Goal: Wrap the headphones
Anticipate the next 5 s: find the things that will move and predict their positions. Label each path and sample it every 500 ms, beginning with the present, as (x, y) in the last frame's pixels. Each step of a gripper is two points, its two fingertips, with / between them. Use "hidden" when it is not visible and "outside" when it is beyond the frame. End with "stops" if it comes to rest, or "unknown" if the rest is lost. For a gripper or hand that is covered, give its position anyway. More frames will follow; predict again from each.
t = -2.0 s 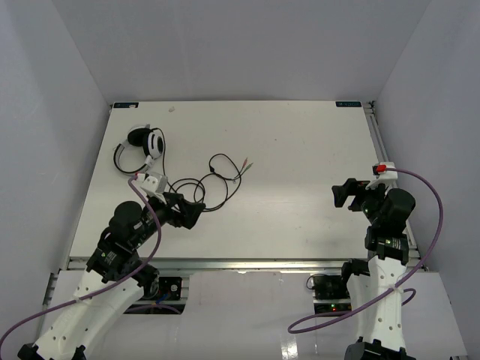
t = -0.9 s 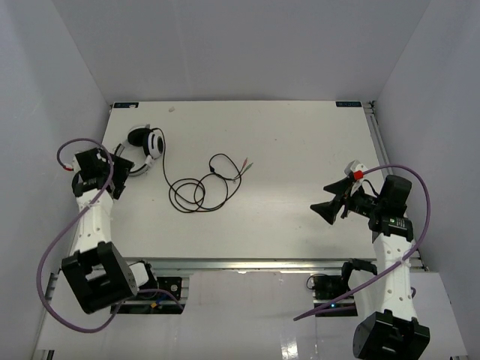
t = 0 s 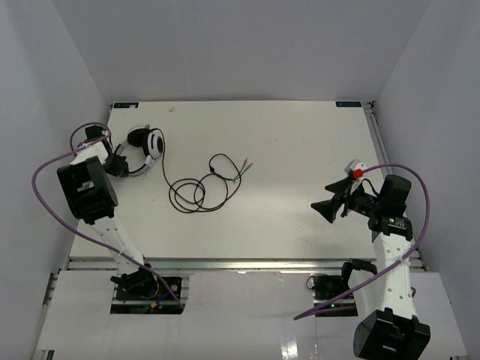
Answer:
white and black headphones: (139, 149) (159, 138) (223, 127) (230, 108) (225, 96) (213, 77) (199, 64) (193, 73) (191, 78) (190, 78) (200, 93)
black headphone cable: (205, 184) (206, 182) (227, 182) (231, 179) (233, 178) (239, 185) (246, 182) (262, 149) (291, 136) (292, 141) (266, 169)
robot's left gripper: (126, 176)/(127, 174) (135, 168)/(136, 167) (207, 135)/(208, 135) (212, 127)/(212, 126) (211, 119)/(211, 119) (208, 102)/(209, 102) (197, 89)/(197, 88) (175, 95)/(175, 94) (172, 102)/(172, 101) (171, 102)/(171, 101) (180, 115)/(180, 114)
robot's right gripper: (311, 203)/(324, 187) (311, 204)/(324, 188) (299, 191)/(310, 173) (257, 177)/(260, 153) (232, 168)/(234, 145) (232, 206)/(232, 204) (239, 209)/(239, 206) (286, 114)/(286, 113) (348, 59)/(349, 59) (348, 50)/(349, 49) (295, 175)/(295, 175)

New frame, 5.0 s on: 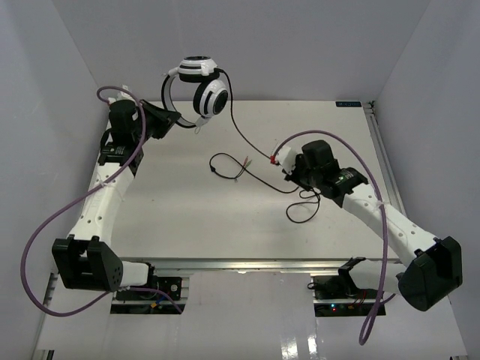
white and black headphones: (197, 90) (252, 137) (261, 169) (266, 172) (270, 171) (275, 148) (275, 123) (255, 47) (192, 24) (179, 20) (179, 28)
black headphone cable: (266, 169) (255, 173) (277, 173) (277, 173) (278, 173) (281, 174) (277, 169) (275, 163) (267, 165) (265, 164) (253, 169)
robot's left gripper: (180, 115)/(180, 114) (224, 142)/(225, 142) (230, 163)/(231, 163) (236, 162)/(237, 163) (242, 162)/(242, 162) (245, 137)/(246, 137) (242, 109)/(243, 109) (229, 46)/(230, 46) (156, 31)/(157, 30) (153, 39)/(154, 39) (157, 51)/(158, 50)
robot's right gripper: (295, 175)/(295, 175) (274, 151)/(274, 150) (302, 124)/(302, 123) (298, 127)/(298, 127) (281, 141)/(282, 139) (266, 155)/(271, 141) (264, 175)/(266, 160) (267, 192)/(262, 176) (272, 205)/(265, 188) (274, 210)/(267, 194) (269, 173)/(268, 157)

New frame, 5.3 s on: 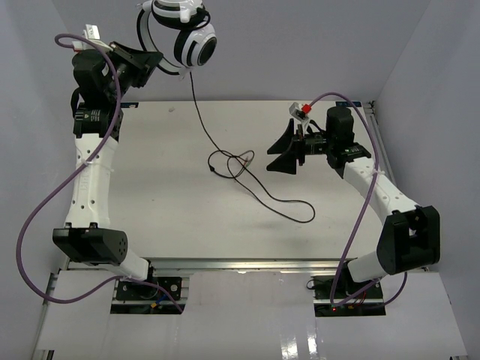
white and black headphones: (180, 33) (181, 31) (174, 26) (172, 26) (171, 30) (171, 34) (171, 36) (176, 47) (181, 57) (182, 61) (177, 63)
black headphone cable: (245, 173) (238, 171) (235, 173) (236, 174) (246, 164) (263, 153) (271, 158) (252, 170) (253, 176) stops
robot's left gripper: (160, 54)/(160, 53) (163, 51)/(163, 50) (155, 39)/(156, 38) (153, 37)/(154, 37) (149, 40)/(150, 39) (151, 49)/(151, 48) (150, 48)/(151, 47) (163, 68)/(163, 67) (170, 78)/(171, 77) (174, 86)/(174, 85) (176, 89)/(176, 89)
robot's right gripper: (266, 167)/(267, 152) (248, 183)/(253, 163) (227, 198)/(239, 182) (232, 203)/(233, 201) (286, 180)/(286, 180) (344, 185)/(345, 185) (349, 185)/(364, 181) (297, 170)/(309, 147) (230, 169)/(237, 148) (203, 151)/(211, 130) (193, 155)/(196, 141)

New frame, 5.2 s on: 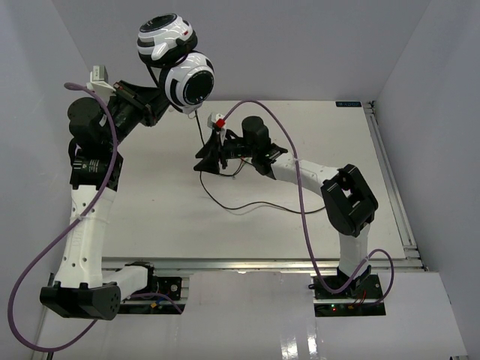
white and black headphones: (175, 63) (169, 54) (169, 54) (177, 53) (210, 72) (235, 127) (249, 154) (253, 160) (257, 158) (260, 160) (262, 168)
black headphone cable: (251, 178) (250, 181) (250, 182) (254, 184) (252, 173) (270, 176) (278, 178) stops
robot's left gripper: (176, 89)/(176, 88) (172, 79)/(172, 78) (173, 80)/(172, 79) (161, 77)/(161, 76) (181, 90)/(182, 89) (210, 138)/(211, 138) (219, 154)/(220, 154) (223, 156)/(224, 156) (230, 155)/(231, 155) (232, 160)/(233, 160) (233, 170)/(234, 171)
robot's right gripper: (194, 167)/(195, 156) (194, 187)/(194, 183) (191, 189)/(190, 188) (220, 187)/(220, 187) (264, 169)/(264, 168) (284, 125)/(284, 124) (282, 119)/(282, 118) (264, 136)/(264, 136) (260, 149)/(260, 148) (271, 134)/(271, 133) (281, 125)/(281, 124)

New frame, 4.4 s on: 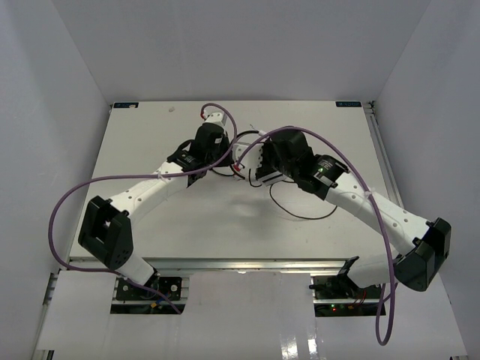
white and black headphones: (259, 157) (261, 166) (263, 174) (263, 174) (263, 169) (267, 155) (271, 137) (265, 100) (241, 79) (233, 117) (249, 157)
black headphone cable: (278, 180) (279, 180) (280, 180) (280, 181) (279, 180) (279, 178) (275, 171) (266, 159) (257, 149) (252, 156) (259, 165)
robot's left gripper: (233, 156)/(234, 156) (233, 170)/(234, 170) (233, 165)/(234, 165) (231, 167)/(232, 168) (229, 157)/(231, 157) (231, 150)/(232, 150) (241, 135)/(242, 135) (229, 107)/(230, 106) (197, 79)/(198, 78) (202, 124)/(203, 123) (225, 167)/(226, 167)
robot's right gripper: (267, 145)/(267, 144) (277, 127)/(277, 126) (281, 129)/(281, 129) (273, 134)/(274, 134) (270, 143)/(271, 142) (272, 147)/(272, 145) (257, 154)/(261, 143) (255, 195)/(255, 191) (255, 186)/(255, 185) (261, 165)/(261, 164) (277, 136)/(277, 136)

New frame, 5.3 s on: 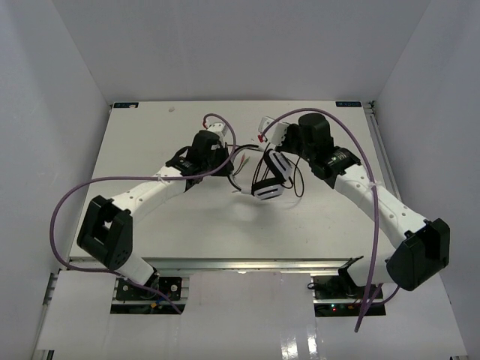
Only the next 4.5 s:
white and black headphones: (262, 172) (269, 159) (282, 126) (266, 85) (224, 70) (227, 115) (253, 157) (260, 155) (269, 120) (265, 67)
black headphone cable: (268, 168) (269, 161) (263, 144) (254, 133) (237, 132) (241, 151) (262, 166) (264, 162) (261, 143) (261, 112)
robot's left gripper: (232, 168)/(233, 168) (236, 150)/(237, 151) (245, 119)/(247, 119) (236, 75)/(238, 74) (189, 82)/(190, 82) (195, 129)/(196, 129) (224, 162)/(225, 162) (229, 156)/(230, 156) (242, 111)/(243, 111) (226, 63)/(228, 62)
robot's right gripper: (288, 132)/(288, 131) (280, 139)/(281, 137) (248, 171)/(249, 167) (248, 200)/(247, 195) (257, 195)/(257, 195) (266, 144)/(267, 144) (280, 127)/(281, 126) (281, 136)/(281, 135) (251, 156)/(252, 153) (246, 185)/(245, 181)

